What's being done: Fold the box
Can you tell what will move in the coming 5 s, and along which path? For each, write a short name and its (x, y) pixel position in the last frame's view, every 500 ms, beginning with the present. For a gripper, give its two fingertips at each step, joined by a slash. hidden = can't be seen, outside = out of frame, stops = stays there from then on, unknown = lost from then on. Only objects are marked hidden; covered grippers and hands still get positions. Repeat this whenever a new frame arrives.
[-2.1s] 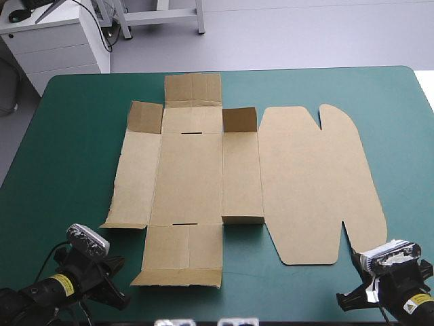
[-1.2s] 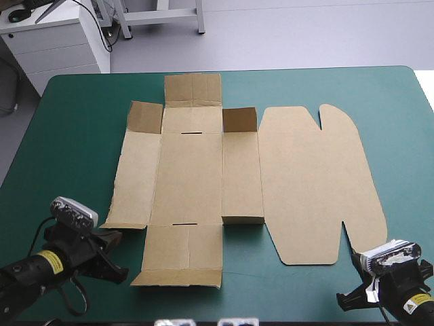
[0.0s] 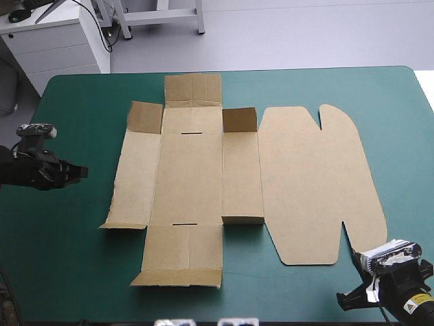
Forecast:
brown cardboard box: (244, 180) (244, 180) (244, 180) (245, 180) (245, 179) (244, 177) (256, 169) (255, 183) (248, 195) (241, 202) (235, 209)
left gripper: (87, 171)/(81, 179) (104, 177)/(90, 187) (120, 184)/(100, 193) (135, 188)/(119, 195) (145, 192)/(135, 195) (145, 182)/(139, 184) (155, 153)/(152, 155) (178, 145)/(174, 147) (187, 153)/(182, 153) (188, 162)/(184, 162) (189, 170)/(186, 171)

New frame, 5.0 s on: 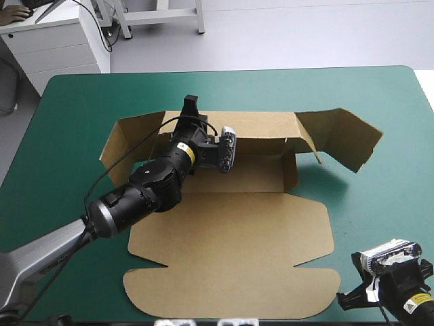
brown cardboard box: (234, 210) (228, 210) (222, 211) (222, 211) (222, 211) (220, 211) stops
right gripper: (338, 299)/(353, 256) (337, 256)/(350, 216) (336, 211)/(347, 176) (312, 110)/(320, 101) (285, 88)/(293, 95) (274, 101)/(287, 109) (276, 102)/(290, 110) (278, 103)/(293, 110) (281, 107)/(296, 114) (286, 121)/(299, 128) (292, 126)/(302, 135)

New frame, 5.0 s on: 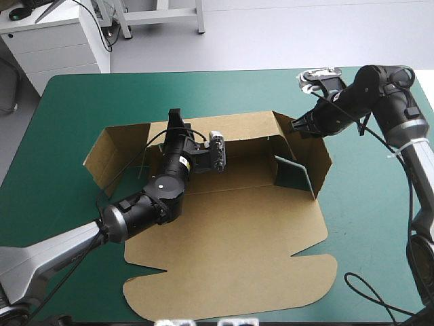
brown cardboard box: (218, 212) (220, 211) (218, 212) (218, 212) (218, 212) (219, 212) (219, 213) (217, 213) (215, 214) (214, 214) (209, 215)
right gripper: (292, 125)/(302, 134) (292, 149)/(300, 157) (292, 160)/(300, 162) (293, 136)/(300, 135) (281, 106)/(295, 109) (282, 116)/(296, 120) (282, 127)/(297, 133) (283, 144)/(297, 148) (282, 163)/(293, 157) (284, 177)/(287, 165) (287, 196)/(278, 181)

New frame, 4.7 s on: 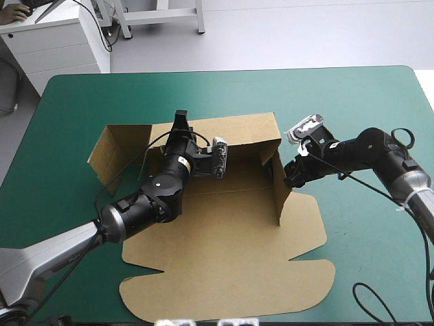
brown cardboard box: (214, 215) (206, 216) (207, 216) (207, 216) (205, 217) (205, 217) (204, 216) (202, 217) stops
right gripper: (285, 181)/(285, 168) (287, 204)/(274, 189) (290, 202)/(276, 181) (284, 196)/(268, 179) (275, 191)/(257, 174) (266, 190)/(251, 172) (261, 188)/(251, 167) (258, 185)/(252, 162) (258, 184)/(256, 158) (263, 187)/(260, 162) (276, 195)/(269, 171)

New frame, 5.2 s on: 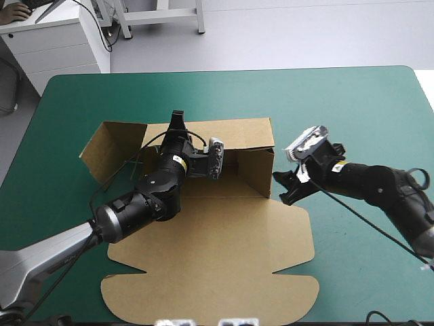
brown cardboard box: (200, 218) (200, 218) (204, 216) (206, 212) (206, 213) stops
right gripper: (281, 199)/(273, 175) (323, 169)/(325, 145) (319, 171)/(320, 147) (314, 173)/(307, 147) (317, 160)/(315, 133) (314, 145)/(319, 122) (298, 147)/(303, 136) (285, 168)/(289, 155) (285, 186)/(281, 171) (285, 194)/(272, 176) (282, 197)/(268, 176)

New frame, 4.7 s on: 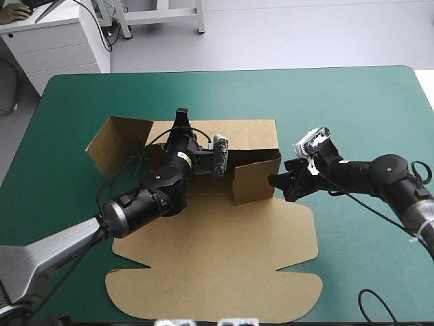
brown cardboard box: (204, 215) (204, 216) (205, 216) (205, 217) (204, 221) (203, 225) stops
left gripper: (186, 177)/(183, 177) (184, 178)/(181, 179) (182, 180)/(179, 181) (180, 182)/(178, 183) (180, 186)/(177, 187) (179, 190)/(177, 191) (180, 192)/(178, 192) (181, 192)/(178, 192) (178, 193)/(175, 193) (176, 193)/(173, 194) (176, 184)/(173, 184)
right gripper: (285, 198)/(269, 179) (278, 196)/(267, 175) (271, 195)/(266, 171) (264, 194)/(265, 167) (268, 197)/(265, 171) (271, 200)/(265, 176) (286, 193)/(282, 165) (301, 175)/(305, 141) (297, 151)/(307, 121) (281, 143)/(292, 130) (277, 149)/(288, 142)

